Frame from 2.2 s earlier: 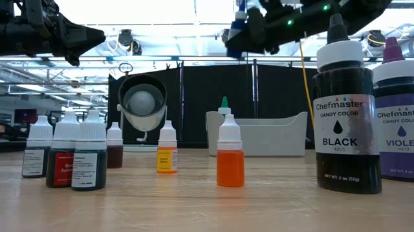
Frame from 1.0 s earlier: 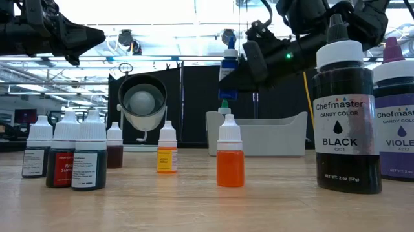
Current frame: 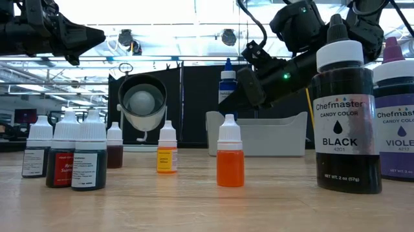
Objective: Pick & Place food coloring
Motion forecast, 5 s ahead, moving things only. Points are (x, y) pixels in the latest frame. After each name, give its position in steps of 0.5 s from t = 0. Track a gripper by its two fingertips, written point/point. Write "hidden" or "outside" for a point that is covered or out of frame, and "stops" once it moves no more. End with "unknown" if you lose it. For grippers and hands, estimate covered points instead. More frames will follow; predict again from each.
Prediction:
blue food coloring bottle: (228, 92) (230, 99) (232, 106) (245, 108) (244, 104) (242, 125) (241, 126) (241, 126) (239, 123) (233, 114) (225, 116)
robot's right gripper: (217, 115)/(223, 115) (215, 113)/(220, 115) (224, 129)/(229, 129) (236, 130)/(241, 131) (233, 125)/(239, 125) (232, 131)/(237, 134) (229, 123)/(234, 125) (231, 117)/(235, 120) (231, 117)/(234, 119) (224, 102)/(227, 105) (214, 102)/(218, 103)

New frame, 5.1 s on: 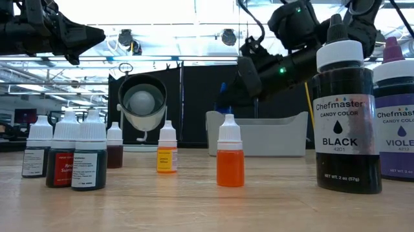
blue food coloring bottle: (223, 116) (221, 124) stops
robot's right gripper: (214, 108)/(218, 110) (212, 120)/(216, 121) (210, 117)/(216, 119) (208, 112)/(215, 114) (214, 77)/(221, 81) (233, 95)/(237, 98) (232, 101)/(235, 103) (226, 104)/(229, 105) (215, 110)/(218, 111) (217, 117)/(221, 117) (218, 119)/(222, 119)

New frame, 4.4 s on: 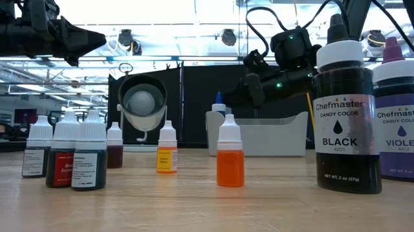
green food coloring bottle: hidden hidden (226, 127) (225, 125) (220, 117) hidden hidden hidden hidden hidden hidden
robot's left gripper: (108, 41)/(107, 38) (108, 41)/(107, 39) (108, 41)/(107, 38) (108, 41)/(107, 38) (108, 41)/(107, 38) (108, 40)/(107, 37) (108, 39)/(107, 36) (108, 39)/(107, 36) (108, 39)/(107, 36) (108, 42)/(107, 40) (109, 50)/(108, 47)
robot's right gripper: (216, 116)/(220, 116) (219, 120)/(222, 120) (218, 119)/(221, 119) (218, 115)/(220, 115) (211, 106)/(213, 107) (211, 114)/(213, 115) (211, 116)/(214, 117) (211, 116)/(214, 117) (207, 105)/(211, 107) (232, 48)/(233, 54) (274, 52)/(273, 53)

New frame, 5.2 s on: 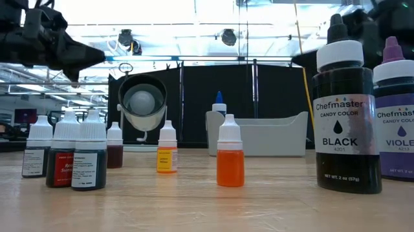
robot's left gripper: (108, 59)/(106, 56) (114, 66)/(112, 62) (148, 7)/(143, 0) outside (312, 19)/outside (330, 20)/outside (328, 31)/outside (327, 55)/(355, 19) (345, 63)/(379, 21) (344, 70)/(377, 33) (343, 71)/(375, 37)
robot's right gripper: (292, 62)/(292, 62) (297, 79)/(297, 79) (297, 74)/(297, 74) (300, 68)/(299, 68) stops

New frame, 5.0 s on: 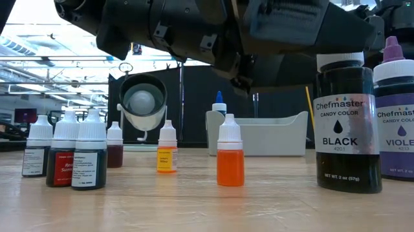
black food coloring bottle: (345, 112) (345, 112) (349, 106) (294, 104) (267, 117) (259, 141) (256, 151) stops
robot's left gripper: (343, 71)/(375, 37) (350, 64)/(370, 43) (355, 54)/(370, 37) outside outside (255, 31)/(255, 27) (169, 32)/(169, 31) (149, 43)/(147, 41) (147, 39)/(145, 37) (147, 38)/(145, 36) (147, 34)/(145, 32)
robot's right gripper: (300, 69)/(300, 69) (300, 69)/(300, 69) (300, 69)/(300, 69) (300, 71)/(300, 71) (300, 71)/(300, 71) (300, 71)/(300, 71) (287, 52)/(287, 52) (235, 57)/(233, 64) (226, 122)/(228, 126) (244, 139)/(246, 141) (254, 181)/(254, 175)

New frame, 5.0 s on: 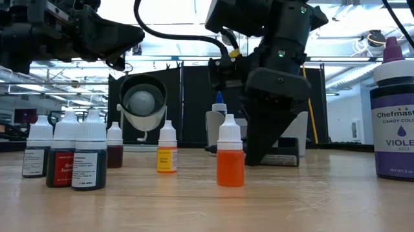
black food coloring bottle: (256, 151) (244, 147) (231, 115) (219, 19) (240, 44) (236, 58) (236, 69) (240, 73) (245, 48) (249, 38) (250, 39)
robot's left gripper: (147, 34)/(145, 32) (147, 34)/(145, 32) (147, 35)/(145, 33) (146, 34)/(144, 32) (150, 37)/(148, 35) (150, 36)/(148, 34) (150, 36)/(148, 34) (156, 32)/(155, 30) (211, 25)/(215, 17) (250, 24)/(256, 10) (262, 33)/(266, 26)
robot's right gripper: (254, 181)/(254, 175) (241, 175)/(242, 173) (222, 139)/(223, 139) outside/(210, 3) (238, 23)/(239, 29) (226, 61)/(229, 65) (223, 77)/(226, 79) (232, 80)/(233, 82) (235, 54)/(235, 57) (242, 44)/(240, 48) (242, 44)/(240, 48)

